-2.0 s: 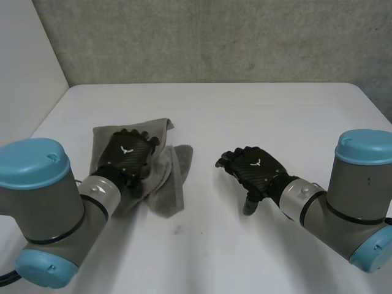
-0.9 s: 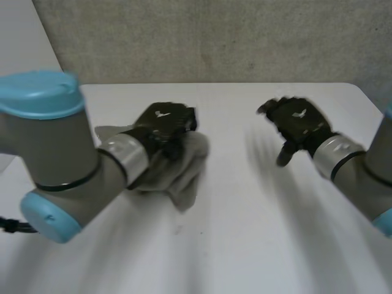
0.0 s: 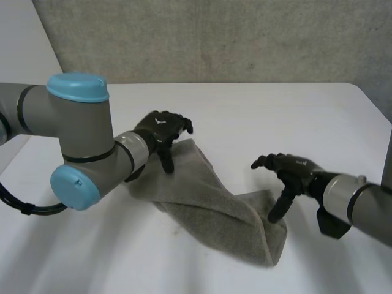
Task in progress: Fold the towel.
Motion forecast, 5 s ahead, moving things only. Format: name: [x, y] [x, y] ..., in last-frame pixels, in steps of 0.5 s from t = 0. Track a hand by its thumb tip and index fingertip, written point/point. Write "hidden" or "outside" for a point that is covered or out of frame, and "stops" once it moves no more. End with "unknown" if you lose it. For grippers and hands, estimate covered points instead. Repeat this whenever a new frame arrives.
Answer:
gray towel: [205, 201] [205, 201] [198, 180] [192, 160] [191, 159] [193, 170] [194, 179] [193, 179] [192, 180] [187, 176] [176, 156]
left robot hand: [169, 171]/[190, 131] [178, 187]/[192, 175] [163, 182]/[174, 168] [148, 176]/[157, 161] [149, 178]/[159, 162] [161, 185]/[174, 169] [168, 189]/[183, 173] [155, 181]/[170, 167] [148, 182]/[165, 169] [138, 181]/[152, 170] [114, 143]/[126, 128]
right robot hand: [272, 219]/[252, 167] [243, 240]/[233, 190] [223, 211]/[211, 176] [203, 181]/[190, 162] [198, 184]/[185, 172] [204, 209]/[192, 196] [208, 229]/[197, 217] [209, 230]/[197, 218] [209, 230]/[197, 218] [214, 212]/[202, 199] [235, 126]/[223, 108]

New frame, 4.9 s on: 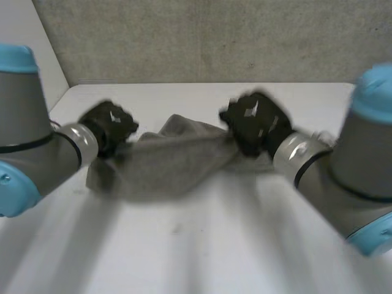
gray towel: [174, 159] [185, 141] [186, 97] [175, 106] [168, 145] [166, 139] [165, 136] [163, 135] [162, 135] [159, 132] [155, 129]
left robot hand: [114, 156]/[127, 140] [114, 95]/[124, 80] [94, 31]/[102, 22] [75, 58]/[83, 47] [78, 105]/[87, 89] [82, 91]/[93, 74] [82, 82]/[93, 64] [74, 80]/[85, 62] [66, 79]/[78, 61] [64, 79]/[75, 61] [63, 80]/[74, 62]
right robot hand: [236, 137]/[224, 119] [233, 82]/[220, 64] [221, 41]/[206, 22] [213, 96]/[195, 76] [214, 164]/[200, 138] [213, 179]/[209, 139] [213, 188]/[215, 140] [215, 188]/[216, 142] [217, 188]/[218, 144] [223, 174]/[224, 139] [230, 157]/[231, 134]

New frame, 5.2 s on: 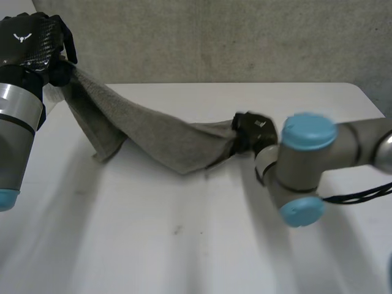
gray towel: [153, 127] [187, 130] [182, 113] [167, 86] [184, 149] [185, 147] [185, 142] [187, 142] [194, 149] [204, 165] [205, 166]
left robot hand: [62, 80]/[74, 62] [68, 95]/[79, 78] [67, 84]/[77, 69] [61, 68]/[70, 54] [79, 144]/[89, 132] [79, 143]/[88, 131] [77, 143]/[86, 130] [77, 145]/[87, 131] [77, 150]/[88, 135] [79, 158]/[90, 144] [94, 151]/[103, 139]
right robot hand: [233, 150]/[234, 132] [280, 106]/[268, 92] [267, 101]/[252, 89] [249, 92]/[233, 80] [262, 179]/[247, 163] [288, 186]/[281, 166] [300, 175]/[291, 161] [300, 164]/[290, 151] [302, 148]/[288, 137] [315, 154]/[299, 143] [304, 143]/[290, 131]

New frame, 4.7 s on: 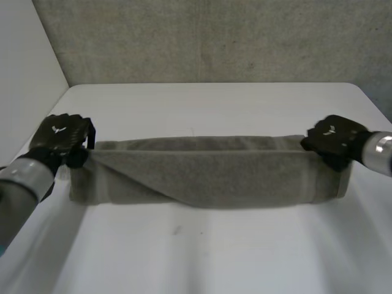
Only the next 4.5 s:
gray towel: [208, 172] [202, 162] [201, 164] [201, 164] [220, 167] [234, 169] [222, 173] [205, 175] [196, 174] [190, 174]
left robot hand: [80, 162]/[91, 148] [104, 143]/[111, 134] [114, 145]/[124, 96] [107, 174]/[117, 118] [108, 176]/[118, 120] [108, 176]/[117, 121] [113, 171]/[123, 114] [122, 162]/[132, 102] [130, 151]/[139, 88] [135, 145]/[143, 80]
right robot hand: [320, 156]/[303, 145] [294, 134]/[281, 121] [312, 102]/[293, 58] [325, 181]/[299, 138] [357, 168]/[340, 143] [301, 135]/[287, 119] [196, 156]/[184, 142] [156, 186]/[145, 174] [156, 193]/[143, 181] [156, 197]/[141, 186]

